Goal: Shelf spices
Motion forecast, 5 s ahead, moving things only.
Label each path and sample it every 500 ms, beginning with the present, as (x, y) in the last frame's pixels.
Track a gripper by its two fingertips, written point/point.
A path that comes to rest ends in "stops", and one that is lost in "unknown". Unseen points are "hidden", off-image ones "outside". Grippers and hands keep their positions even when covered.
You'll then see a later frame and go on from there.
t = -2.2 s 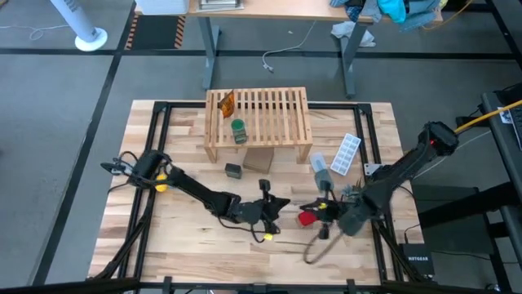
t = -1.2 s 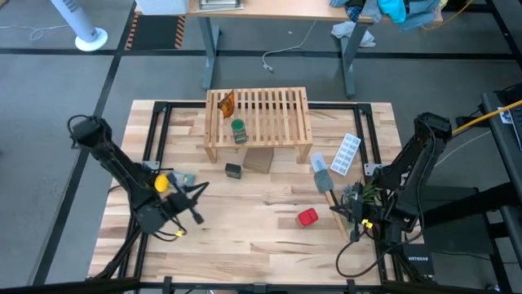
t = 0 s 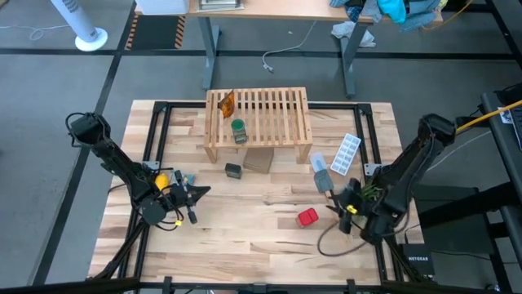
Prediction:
red-lidded spice tin: (306, 219) (306, 219) (306, 219) (306, 219) (305, 219) (304, 218) (302, 217) (300, 215) (296, 209) (291, 191) (284, 160)
robot's right gripper: (326, 206)/(328, 198) (323, 219)/(327, 204) (321, 227)/(322, 210) (316, 223)/(317, 207) (311, 226)/(312, 210) (305, 226)/(306, 210) (299, 224)/(301, 208) (298, 222)/(299, 210) (296, 214)/(298, 205) (286, 203)/(287, 193) (280, 166)/(280, 155)

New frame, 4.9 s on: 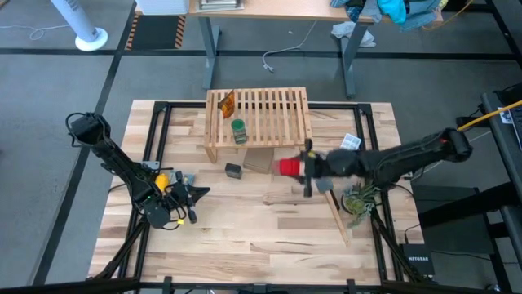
red-lidded spice tin: (286, 167) (275, 131) (263, 131) stops
robot's right gripper: (281, 173)/(282, 162) (271, 139)/(271, 129) (260, 138)/(259, 129) (261, 136)/(261, 122) (261, 133)/(262, 118) (270, 130)/(272, 114) (288, 156)/(288, 141) (283, 200)/(281, 183) (259, 211)/(260, 196) (245, 186)/(250, 172) (241, 180)/(245, 166)

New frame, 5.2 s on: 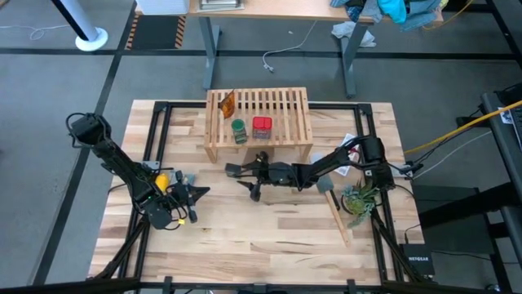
black spice tin: (233, 171) (233, 171) (233, 170) (232, 174) (232, 185) (235, 195) (255, 190) (279, 167) (287, 154) (295, 142) (291, 135)
robot's right gripper: (237, 180)/(242, 166) (237, 176)/(241, 162) (236, 174)/(241, 160) (228, 176)/(232, 163) (229, 182)/(230, 177) (232, 198)/(232, 192) (254, 193)/(254, 187) (280, 170)/(282, 163) (300, 149)/(302, 142) (297, 144)/(298, 138) (288, 137)/(289, 131)

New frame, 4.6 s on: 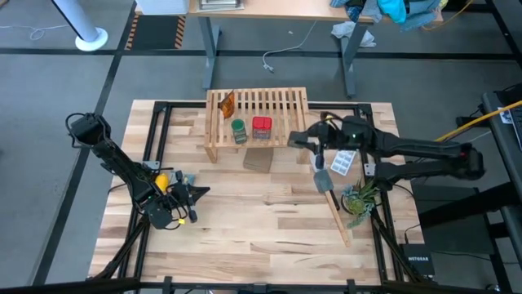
black spice tin: (297, 140) (290, 135) (286, 135) stops
robot's left gripper: (210, 189)/(210, 189) (210, 189)/(210, 189) (210, 189)/(210, 189) (210, 189)/(210, 189) (210, 189)/(210, 189) (210, 189)/(210, 189) (209, 185)/(209, 185) (213, 170)/(214, 171) (232, 169)/(232, 169) (223, 174)/(223, 174) (222, 179)/(222, 179)
robot's right gripper: (296, 142)/(297, 136) (285, 137)/(286, 131) (284, 138)/(285, 129) (283, 136)/(285, 123) (283, 126)/(287, 114) (283, 130)/(285, 118) (296, 128)/(296, 114) (324, 161)/(319, 147) (338, 175)/(332, 162) (335, 183)/(329, 171) (333, 187)/(326, 175)

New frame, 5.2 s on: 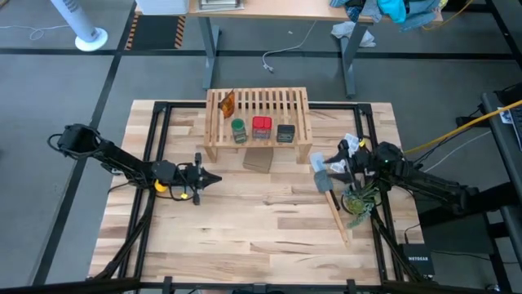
robot's left gripper: (222, 179)/(222, 180) (222, 179)/(222, 180) (222, 179)/(222, 179) (222, 179)/(222, 179) (214, 180)/(214, 180) (208, 180)/(208, 180) (207, 175)/(207, 175) (201, 169)/(201, 169) (201, 169)/(201, 169) (201, 166)/(201, 167) (201, 154)/(201, 154)
robot's right gripper: (326, 176)/(323, 164) (322, 155)/(324, 144) (322, 153)/(325, 143) (322, 153)/(325, 143) (322, 153)/(325, 143) (322, 153)/(325, 143) (322, 153)/(325, 143) (322, 153)/(325, 143) (322, 153)/(325, 143) (322, 172)/(321, 161) (322, 173)/(321, 162)

